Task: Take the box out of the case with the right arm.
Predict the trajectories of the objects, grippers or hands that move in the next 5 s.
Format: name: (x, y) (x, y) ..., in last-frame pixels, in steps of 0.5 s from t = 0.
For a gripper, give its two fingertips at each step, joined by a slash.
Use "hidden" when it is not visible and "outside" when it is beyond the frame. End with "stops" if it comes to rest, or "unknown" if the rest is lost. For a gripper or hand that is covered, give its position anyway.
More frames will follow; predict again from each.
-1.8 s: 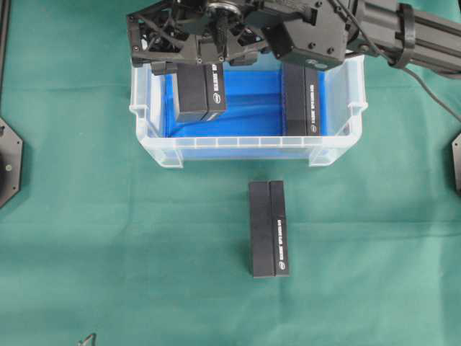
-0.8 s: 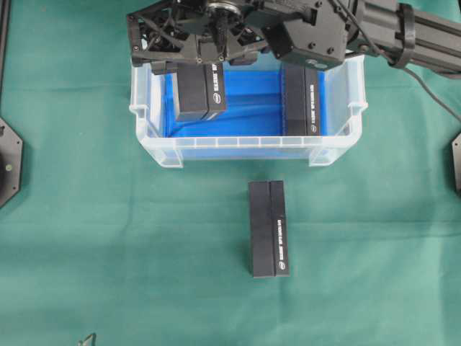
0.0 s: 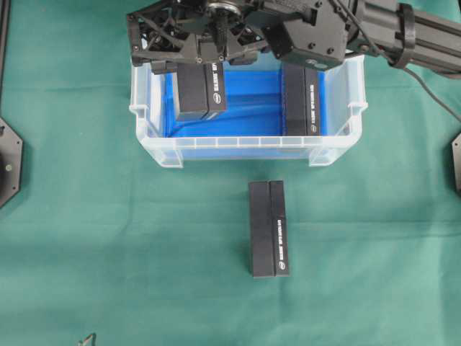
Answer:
black RealSense box: (200, 67) (195, 121) (199, 174) (203, 218) (202, 226) (199, 235) (202, 240) (200, 241) stops
robot's right gripper: (168, 54)/(215, 54) (162, 110)/(209, 109) (171, 205)/(220, 201) (171, 206)/(220, 203) (173, 224)/(218, 220) (180, 229)/(218, 229) (182, 234)/(219, 234) (176, 235)/(224, 235) (177, 233)/(225, 234) (171, 212)/(226, 212) (177, 213)/(232, 211)

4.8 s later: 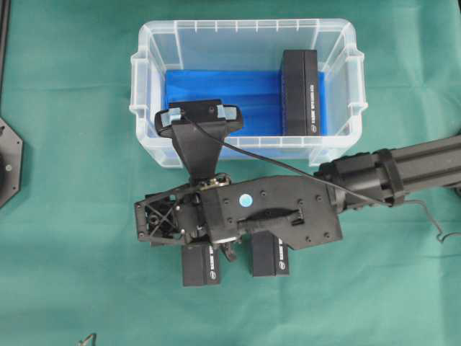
robot's right gripper: (168, 213)/(222, 212) (220, 212)/(276, 210) (338, 206)/(394, 206) (404, 196)/(459, 197) (398, 190)/(452, 190) (402, 115)/(455, 114) (403, 68)/(455, 67) (401, 70)/(453, 69) (391, 70)/(442, 71) (313, 73)/(364, 70) (280, 75)/(331, 72)

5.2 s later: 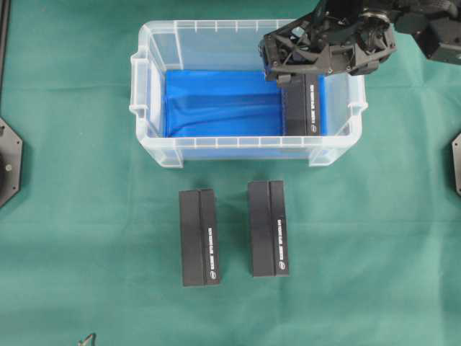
robot's right gripper: (280, 75)/(332, 72) (281, 73)/(333, 70) (281, 72)/(333, 69) (281, 73)/(333, 70) (281, 73)/(333, 70) (283, 75)/(335, 71) (280, 84)/(329, 81) (279, 100)/(326, 99) (276, 105)/(322, 104) (284, 104)/(318, 104) (284, 104)/(318, 104)

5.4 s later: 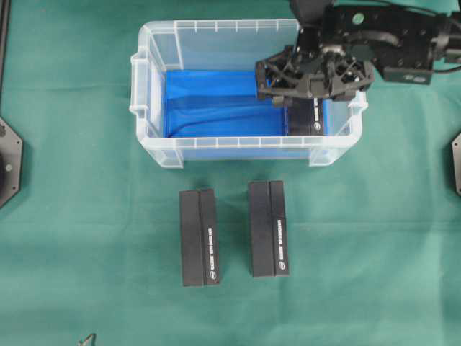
black RealSense box: (304, 92) (313, 77) (319, 71) (319, 70) (320, 68) (320, 68) (321, 74) (323, 81) (330, 116) (341, 171) (349, 214)
robot's right gripper: (287, 98)/(322, 98) (294, 66)/(335, 66) (297, 58)/(341, 57) (298, 56)/(341, 55) (298, 55)/(341, 54) (298, 54)/(341, 53) (298, 53)/(342, 52) (303, 55)/(347, 53) (311, 112)/(356, 110) (330, 198)/(377, 198) (334, 210)/(382, 210)

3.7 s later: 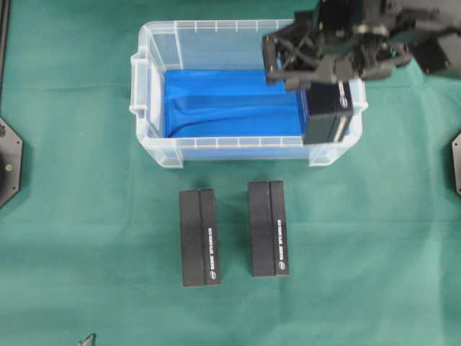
black RealSense box: (324, 84) (335, 138) (345, 193) (349, 214) (342, 216) (337, 218) (334, 219) (332, 222) (330, 225) stops
robot's right gripper: (302, 71)/(346, 70) (317, 146)/(364, 145) (334, 210)/(382, 210) (334, 210)/(382, 210) (330, 211)/(377, 212) (323, 216)/(365, 216) (319, 220)/(354, 221) (319, 220)/(355, 220) (311, 220)/(360, 222) (309, 221)/(358, 223) (334, 204)/(394, 206)

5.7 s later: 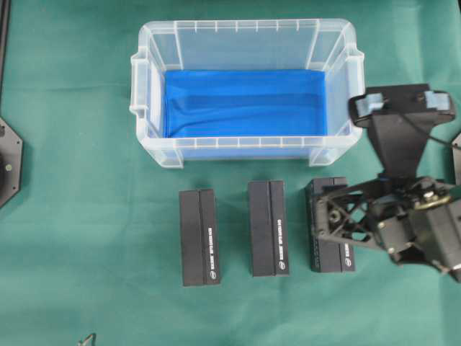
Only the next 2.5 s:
robot's right gripper: (339, 200)/(399, 203) (411, 190)/outside (431, 184)/outside (431, 133)/outside (427, 73)/outside (427, 74)/outside

